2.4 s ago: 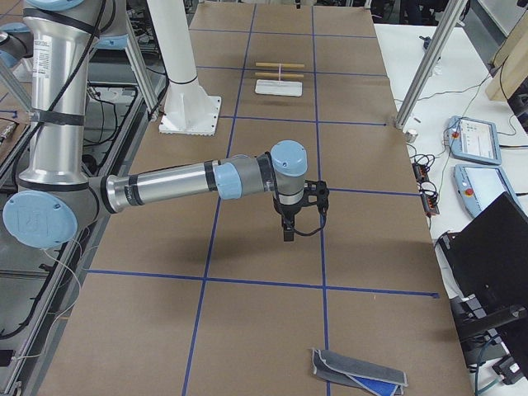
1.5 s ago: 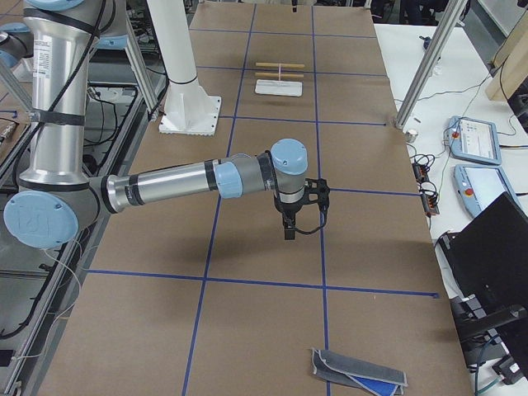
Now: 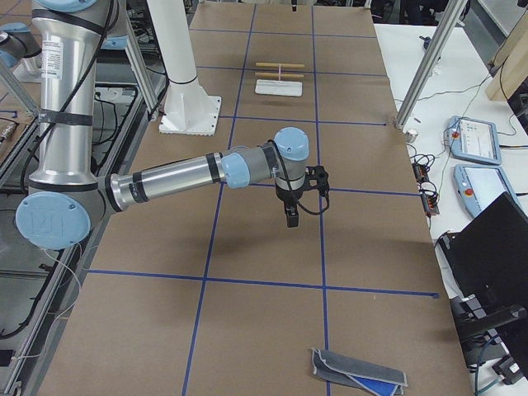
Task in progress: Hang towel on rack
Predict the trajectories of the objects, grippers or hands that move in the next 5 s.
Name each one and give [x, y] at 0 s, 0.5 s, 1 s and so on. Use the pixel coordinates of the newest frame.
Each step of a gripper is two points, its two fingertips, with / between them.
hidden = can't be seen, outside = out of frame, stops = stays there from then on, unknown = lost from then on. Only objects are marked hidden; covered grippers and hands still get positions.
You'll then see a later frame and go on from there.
robot's right gripper: [286, 201]/[290, 226] [298, 236]/[309, 259] [298, 279]/[310, 304] [306, 315]/[324, 336] [314, 329]/[337, 348] [312, 339]/[334, 360] [309, 339]/[330, 362] [306, 342]/[327, 364] [308, 347]/[323, 363] [315, 355]/[316, 356] [324, 348]/[324, 348]

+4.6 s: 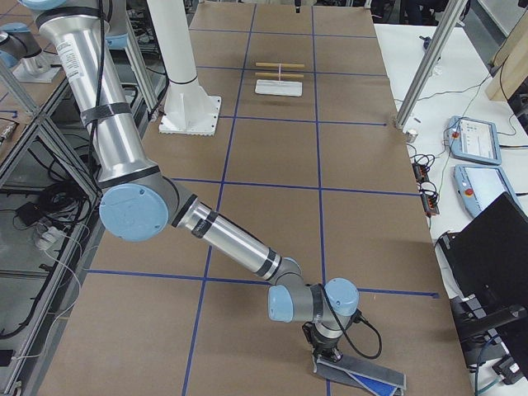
grey and blue towel: [361, 375] [361, 373] [362, 371] [362, 371] [362, 371] [362, 371] [362, 371] [363, 372] [363, 371] [365, 367] [367, 362]
robot's right gripper: [316, 354]/[316, 354] [326, 345]/[326, 345] [326, 337]/[326, 337] [318, 334]/[334, 353] [314, 340]/[336, 363] [313, 341]/[334, 361] [313, 342]/[332, 361] [314, 346]/[330, 361] [318, 352]/[324, 357] [324, 351]/[324, 351] [335, 337]/[335, 337]

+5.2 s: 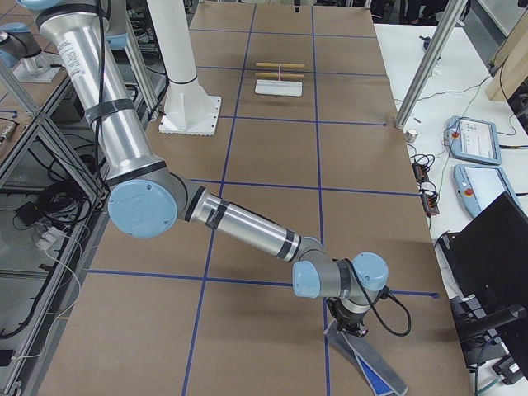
grey and blue towel: [367, 361] [353, 301] [339, 241] [324, 180] [317, 149] [310, 125] [307, 114] [304, 102] [302, 93] stops
robot's left gripper: [297, 7]/[296, 13] [299, 7]/[298, 13] [308, 12]/[310, 17] [313, 22]/[319, 24] [310, 30]/[321, 30] [310, 35]/[325, 32] [307, 39]/[324, 35] [302, 49]/[320, 45] [295, 59]/[314, 55] stops
robot's right gripper: [340, 327]/[340, 328] [349, 275]/[349, 276] [344, 212]/[344, 212] [324, 157]/[324, 157] [313, 123]/[313, 123] [311, 96]/[311, 96] [308, 82]/[307, 82] [304, 72]/[304, 72] [302, 67]/[302, 67] [304, 64]/[304, 64] [304, 62]/[304, 62]

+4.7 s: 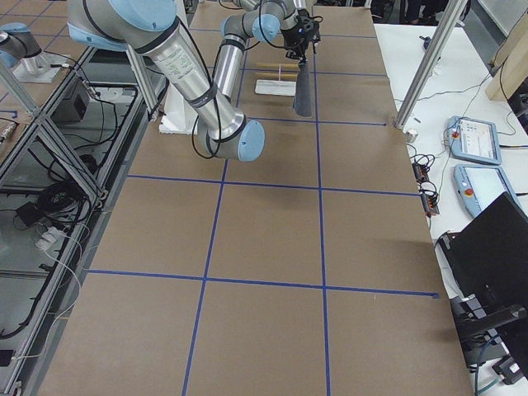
grey and blue towel: [303, 90] [302, 87] [302, 86] [302, 85] [301, 84] [298, 84] [294, 84] [287, 85] [282, 84] [282, 79] [283, 75]
robot's left gripper: [294, 61]/[314, 55] [295, 60]/[315, 54] [295, 60]/[314, 54] [294, 61]/[311, 56] [296, 62]/[308, 59] [302, 61]/[302, 61] [300, 61]/[301, 60] [291, 61]/[291, 61] [278, 64]/[278, 64] [273, 54]/[273, 54] [283, 47]/[283, 47]
robot's right gripper: [304, 63]/[304, 64] [304, 60]/[304, 60] [303, 59]/[303, 59] [302, 58]/[302, 58] [302, 58]/[302, 58] [302, 58]/[302, 58] [304, 54]/[300, 61] [299, 61]/[290, 79] [301, 87]/[295, 104] [307, 98]/[303, 116] [310, 101]/[307, 119]

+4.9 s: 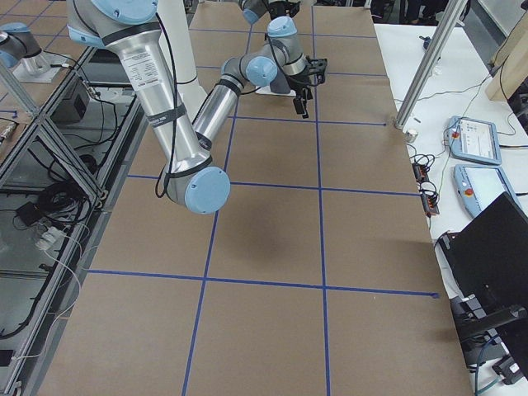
robot's left gripper: [281, 49]/[281, 49] [286, 47]/[286, 47] [284, 48]/[284, 47] [285, 49]/[285, 49] [284, 48]/[290, 44] [299, 30]/[304, 26] [309, 7]/[309, 11] outside/[305, 5] outside/[303, 5] [303, 1]/[300, 8] [299, 4]/[294, 11]
robot's right gripper: [310, 101]/[306, 118] [313, 105]/[310, 122] [314, 112]/[311, 129] [315, 115]/[312, 132] [315, 116]/[313, 134] [315, 131]/[314, 149] [306, 157]/[308, 176] [300, 185]/[304, 207] [298, 214]/[304, 238] [299, 220]/[305, 244] [302, 217]/[308, 242]

